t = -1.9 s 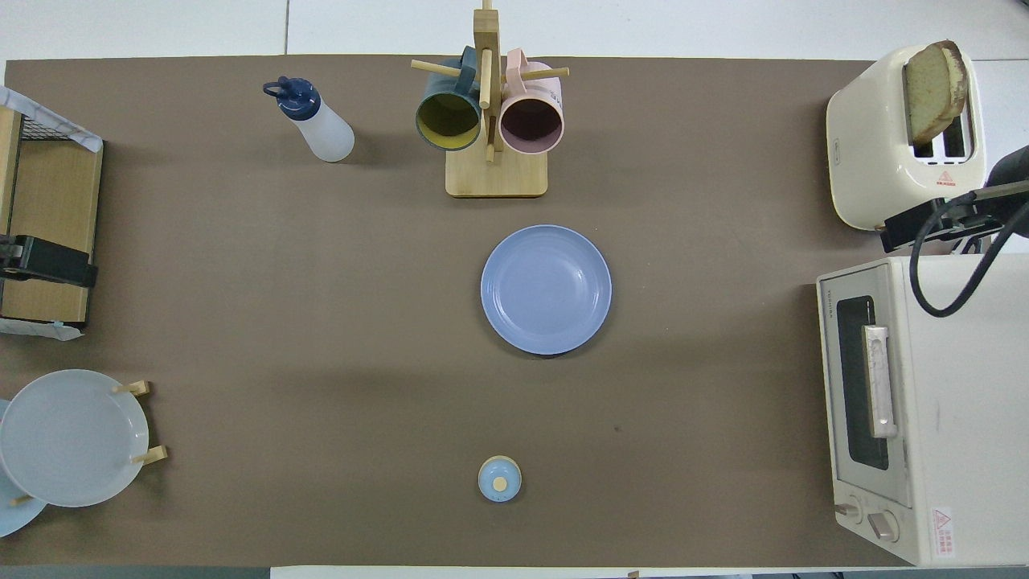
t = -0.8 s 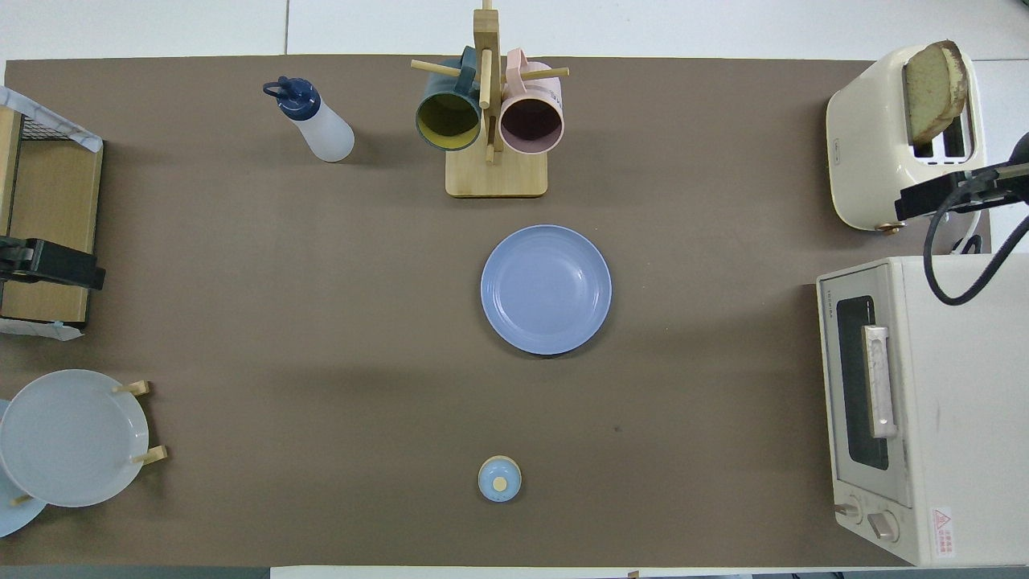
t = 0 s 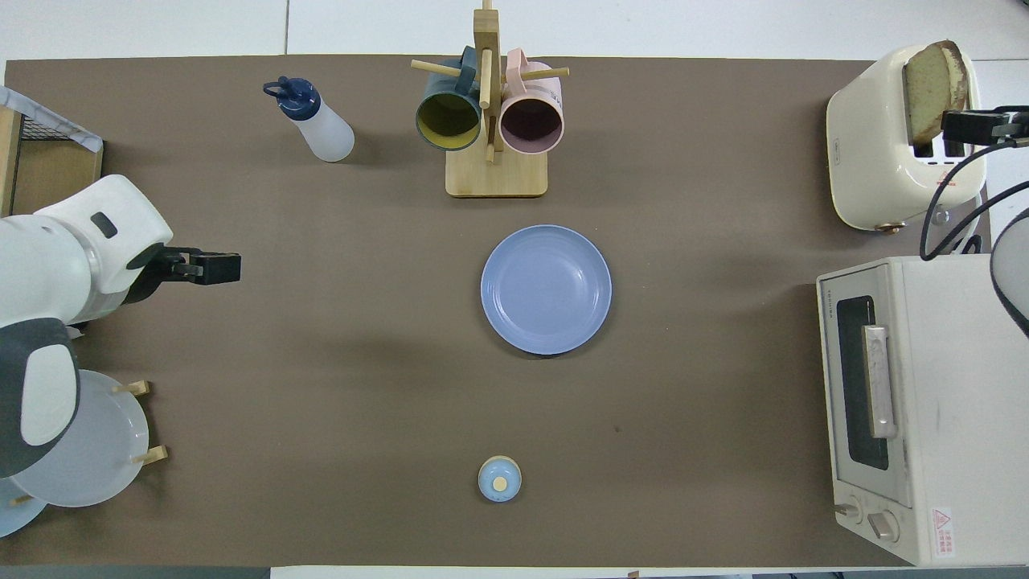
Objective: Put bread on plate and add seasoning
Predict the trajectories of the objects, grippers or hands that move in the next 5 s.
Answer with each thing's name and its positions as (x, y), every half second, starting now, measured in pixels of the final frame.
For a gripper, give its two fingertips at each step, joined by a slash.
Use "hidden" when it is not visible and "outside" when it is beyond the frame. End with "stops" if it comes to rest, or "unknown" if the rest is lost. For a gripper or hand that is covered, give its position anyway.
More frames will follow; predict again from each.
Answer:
slice of bread: (934, 95) (934, 95) (937, 93) (936, 107) (835, 144) (628, 216) (567, 272) (554, 285) (548, 288) stops
seasoning bottle with blue cap: (317, 122) (317, 122) (317, 122) (317, 122) (317, 122) (317, 122) (317, 122) (317, 122) (317, 121) (304, 114) (290, 123)
robot's left gripper: (232, 257)/(157, 248) (335, 219)/(274, 219) (357, 197)/(299, 199) (348, 178)/(292, 181) (348, 146)/(291, 152) (346, 124)/(290, 131) (345, 115)/(289, 122) (346, 115)/(290, 122) (340, 116)/(298, 121) (328, 109)/(297, 113) (302, 114)/(271, 111)
robot's right gripper: outside/(948, 113) (1012, 83)/(932, 91) (974, 78)/(953, 81) (977, 101)/(970, 103) (873, 108)/(866, 110) (629, 191)/(623, 192) (579, 255)/(573, 256) (561, 273)/(556, 274) (559, 271)/(554, 272) (549, 266)/(544, 267) (559, 275)/(554, 276)

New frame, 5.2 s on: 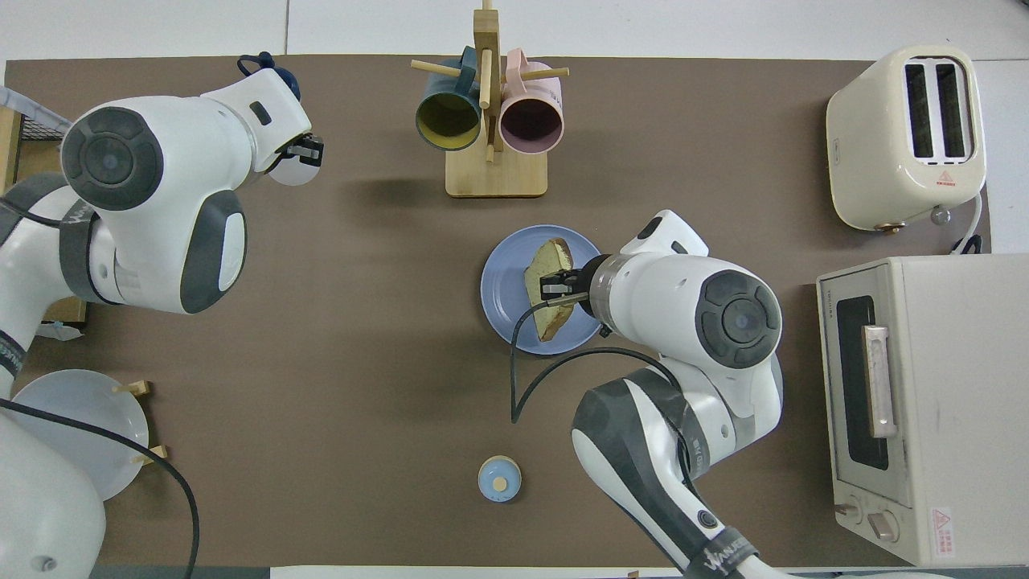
slice of bread: (550, 288) (569, 286) (578, 286) stops
seasoning bottle with blue cap: (285, 130) (303, 232) (364, 322) (407, 367) (410, 373) stops
robot's left gripper: (305, 136)/(272, 128) (322, 246)/(293, 225) (358, 350)/(344, 317) (394, 398)/(386, 363) stops
robot's right gripper: (567, 276)/(563, 276) (617, 272)/(582, 276) (631, 254)/(569, 261) (618, 307)/(549, 308) (562, 358)/(489, 336) (508, 355)/(455, 335) (482, 377)/(433, 360) (475, 371)/(443, 360) (463, 365)/(454, 362) (473, 347)/(464, 341) (494, 318)/(488, 313)

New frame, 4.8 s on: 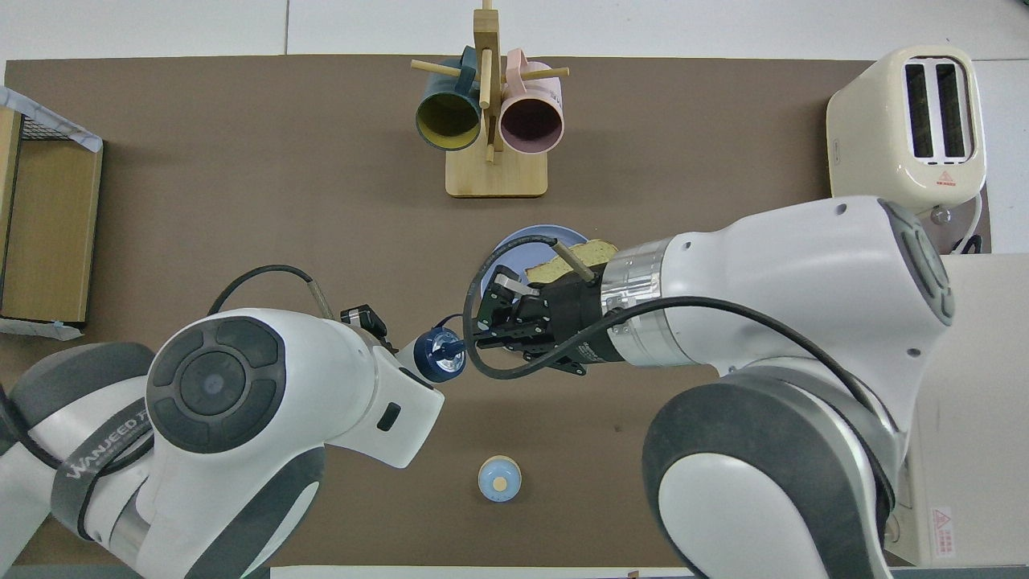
seasoning bottle with blue cap: (415, 365) (416, 372) (413, 372) (406, 351) (446, 332) (446, 320) (441, 310) (442, 283) (450, 266) (459, 268) (451, 257)
robot's left gripper: (399, 390)/(390, 354) (400, 398)/(392, 362) (396, 400)/(387, 364) (372, 378)/(363, 342) (420, 358)/(414, 323) (446, 344)/(442, 312) (426, 330)/(422, 298) (425, 286)/(427, 253) (435, 276)/(441, 244) (445, 275)/(453, 244) (444, 268)/(452, 238)
robot's right gripper: (482, 337)/(474, 331) (496, 314)/(492, 310) (565, 319)/(514, 289) (780, 287)/(702, 278) (890, 253)/(807, 251) (920, 256)/(837, 259) (948, 251)/(863, 257) (970, 250)/(885, 256) (991, 252)/(905, 255) stops

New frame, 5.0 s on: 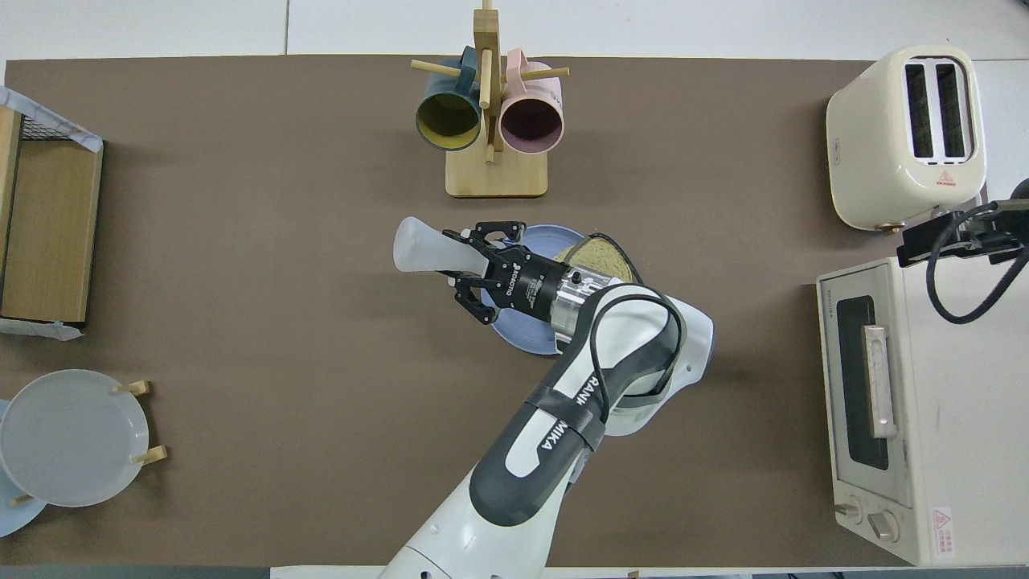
seasoning bottle with blue cap: (450, 256) (465, 269) (462, 268) (440, 247) (455, 261) (426, 258) (366, 223) (310, 182) (285, 164) (313, 154) (325, 160)
robot's left gripper: (437, 264)/(445, 234) (441, 269)/(450, 240) (453, 279)/(462, 249) (413, 246)/(419, 216) (463, 280)/(471, 251) (427, 274)/(426, 243) (344, 239)/(327, 209) (303, 211)/(281, 183) (292, 182)/(265, 160) (329, 160)/(298, 150) (344, 157)/(315, 154)

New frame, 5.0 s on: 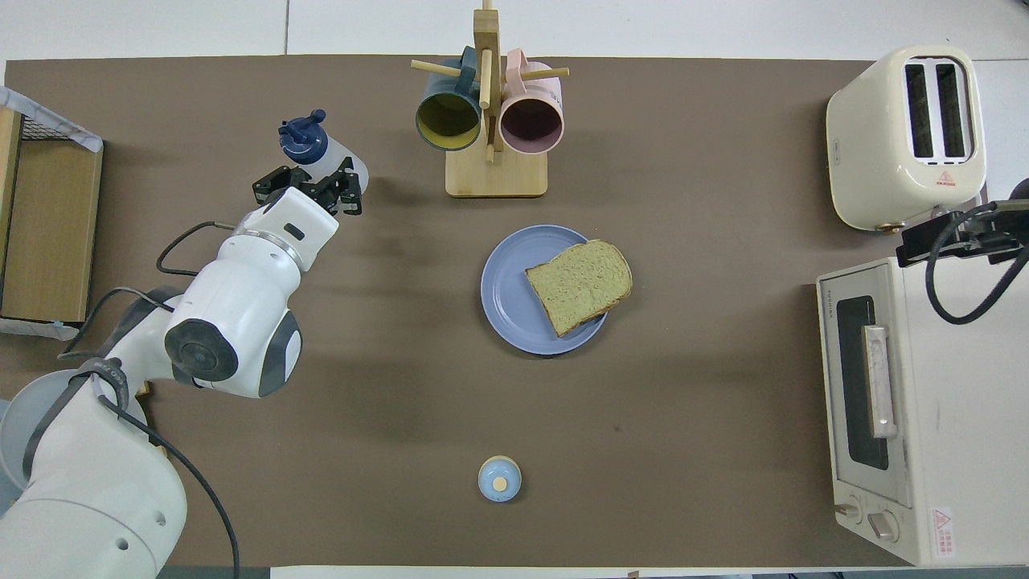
seasoning bottle with blue cap: (326, 161) (343, 168) stops
robot's left gripper: (346, 158)/(317, 155) (361, 168)/(334, 165) (365, 165)/(338, 162) (366, 166)/(338, 163) (377, 184)/(326, 178) (372, 204)/(315, 198) (395, 249)/(334, 242) (339, 244)/(259, 238) (165, 270)/(78, 253) (149, 274)/(64, 257) (150, 273)/(64, 255)

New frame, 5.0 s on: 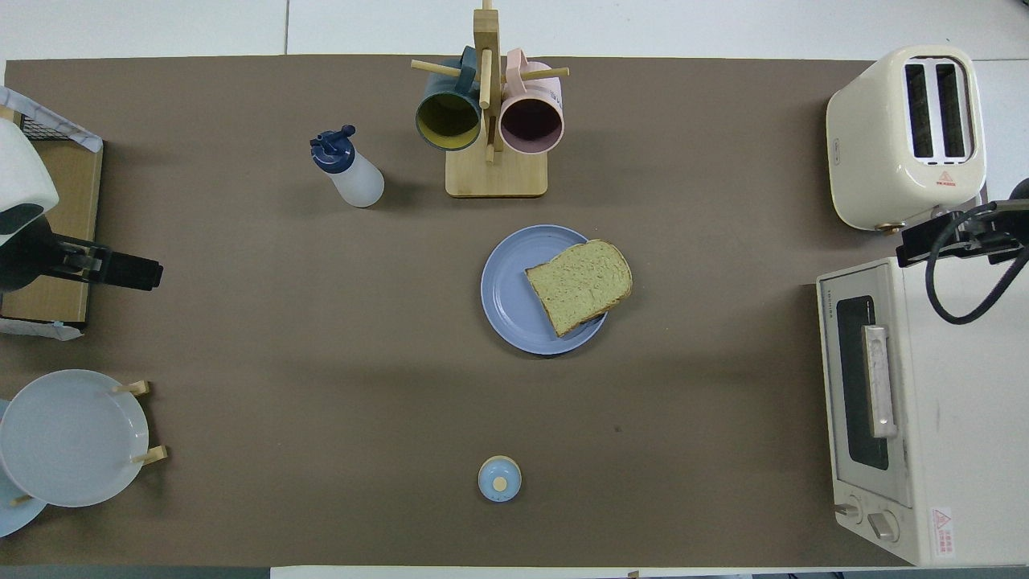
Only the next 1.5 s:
robot's left gripper: (149, 272)/(63, 255) (128, 274)/(38, 260) (90, 279)/outside (102, 276)/(13, 266)

